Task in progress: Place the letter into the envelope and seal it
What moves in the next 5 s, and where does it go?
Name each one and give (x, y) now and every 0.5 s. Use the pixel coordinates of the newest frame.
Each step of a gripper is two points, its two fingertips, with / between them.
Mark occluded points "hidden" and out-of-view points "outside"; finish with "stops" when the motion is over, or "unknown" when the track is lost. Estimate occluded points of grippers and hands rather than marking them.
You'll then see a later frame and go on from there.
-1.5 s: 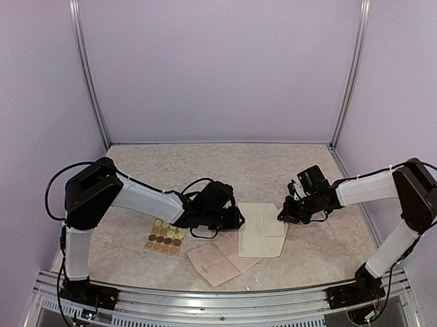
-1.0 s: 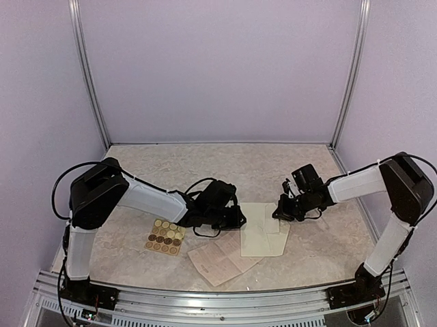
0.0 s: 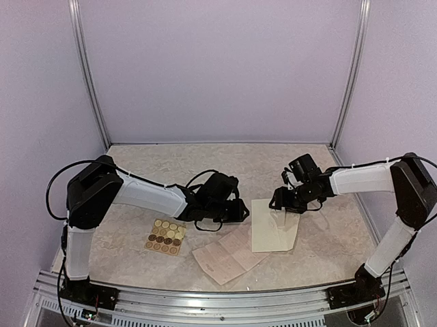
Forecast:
cream envelope: (274, 225) (270, 226) (266, 227) (263, 227) stops
small folded cream paper: (277, 214) (272, 214) (267, 215) (263, 215) (260, 215) (258, 215) hidden hidden hidden hidden hidden
robot's left gripper: (240, 214)/(248, 214) (241, 214)/(250, 213) (240, 213)/(249, 212) (238, 217)/(247, 215) (238, 216)/(247, 215) (238, 216)/(247, 215) (230, 212)/(242, 211) (196, 209)/(212, 204) (184, 231)/(199, 225) (181, 256)/(195, 249) (189, 258)/(199, 252)
robot's right gripper: (270, 206)/(283, 208) (264, 202)/(283, 200) (263, 207)/(279, 205) (261, 215)/(275, 214) (255, 213)/(268, 213) (251, 213)/(263, 213) (254, 199)/(272, 199) (280, 216)/(297, 218) (277, 220)/(288, 222) (280, 222)/(281, 222) (279, 221)/(279, 221)

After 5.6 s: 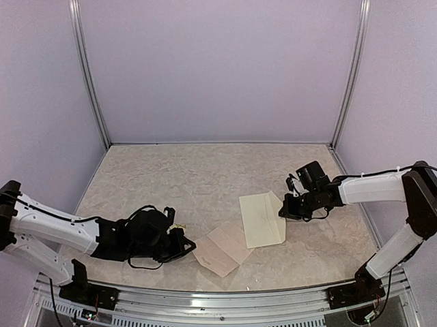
pink letter with cream back: (224, 248) (187, 211) (208, 188) (219, 189) (230, 190) (238, 182) (252, 179) (228, 178) (225, 182) (243, 177) (241, 183)
robot's left gripper: (194, 245)/(195, 245) (173, 200)/(173, 200) (186, 178)/(186, 178) (196, 179)/(197, 179) (200, 181)/(200, 181) (196, 169)/(203, 169) (156, 164)/(165, 156) (171, 174)/(180, 166) (215, 177)/(216, 179) (224, 178)/(225, 181) (228, 180)/(226, 184)
robot's right gripper: (280, 213)/(280, 213) (279, 207)/(290, 210) (281, 173)/(296, 175) (251, 193)/(256, 187) (250, 189)/(251, 185) (253, 179)/(253, 179) (249, 184)/(249, 184) (254, 183)/(254, 183) (244, 182)/(244, 182) (244, 182)/(244, 182) (243, 185)/(243, 185)

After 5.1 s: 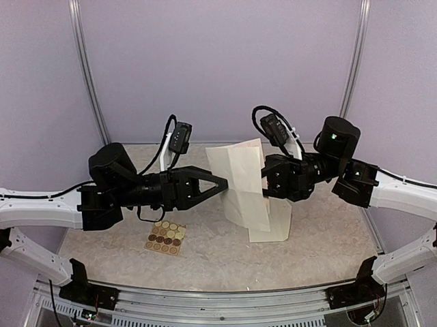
pink letter with cream back: (240, 184) (230, 178) (224, 178) (227, 183) (229, 184) (233, 180) (233, 182) (230, 187) (231, 189) (229, 189) (227, 190)
robot's left gripper: (228, 181)/(226, 183) (217, 179)/(217, 179) (210, 174)/(209, 174) (215, 181)/(215, 181) (217, 184)/(217, 184) (208, 179)/(212, 181) (194, 170)/(199, 171) (219, 187)/(225, 189) (220, 186)/(227, 188) (222, 182)/(224, 182) (221, 185)/(222, 185)
robot's right gripper: (242, 186)/(242, 186) (249, 183)/(243, 178) (268, 178)/(252, 168) (251, 183)/(241, 179) (244, 179)/(244, 179) (244, 176)/(244, 176) (243, 176)/(243, 176) (232, 184)/(232, 184) (231, 186)/(231, 186) stops

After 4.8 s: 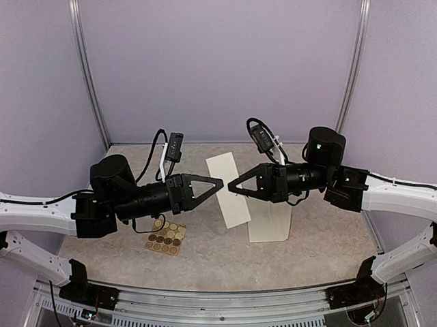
pink letter with cream back: (229, 190) (226, 191) (225, 187) (227, 181) (229, 177) (230, 177) (230, 180) (229, 189) (228, 193) (238, 196) (273, 206)
robot's left gripper: (222, 183)/(222, 183) (218, 183)/(218, 183) (218, 184)/(219, 184) (221, 198)/(222, 199) (224, 208)/(224, 208) (226, 213)/(226, 213) (221, 199)/(225, 202) (212, 168)/(212, 168) (210, 165)/(210, 165) (211, 172)/(219, 171) (228, 204)/(242, 201)
robot's right gripper: (229, 187)/(229, 187) (232, 187)/(233, 181) (230, 182)/(230, 182) (231, 175)/(231, 175) (234, 171)/(234, 171) (235, 171)/(235, 171) (235, 174)/(235, 174) (234, 184)/(234, 184) (231, 190)/(231, 190) (242, 182)/(242, 182) (282, 199)/(282, 199)

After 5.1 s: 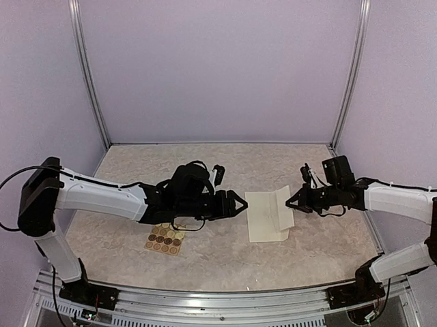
pink letter with cream back: (283, 208) (285, 216) (282, 212) (280, 208) (278, 209) (273, 209) (268, 211) (270, 212) (270, 211) (266, 209) (266, 210)
robot's left gripper: (232, 209)/(247, 205) (241, 222)/(255, 219) (245, 226)/(256, 224) (241, 221)/(253, 219) (245, 214)/(257, 211) (243, 219)/(255, 217) (238, 225)/(250, 224) (230, 215)/(243, 212) (236, 217)/(247, 215) (238, 217)/(248, 215) (235, 216)/(244, 214)
robot's right gripper: (287, 203)/(287, 203) (288, 216)/(288, 216) (285, 214)/(285, 214) (284, 203)/(284, 203) (285, 210)/(285, 210) (275, 210)/(275, 210) (269, 212)/(269, 212) (270, 211)/(275, 212) (271, 212)/(272, 212) (263, 211)/(263, 211) (266, 211)/(266, 211)

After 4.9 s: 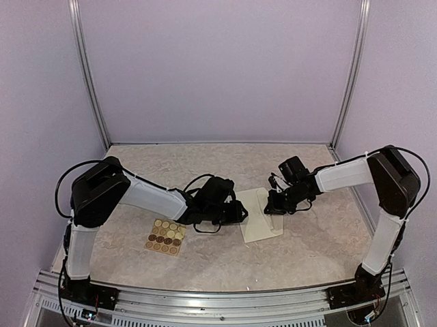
robot's right gripper: (265, 212)/(265, 212) (267, 211)/(267, 211) (267, 213)/(267, 213) (262, 215)/(262, 215) (270, 209)/(270, 209) (272, 216)/(272, 216) (263, 215)/(263, 215) (267, 210)/(267, 210) (275, 215)/(275, 215) (266, 217)/(266, 217) (261, 217)/(261, 217)

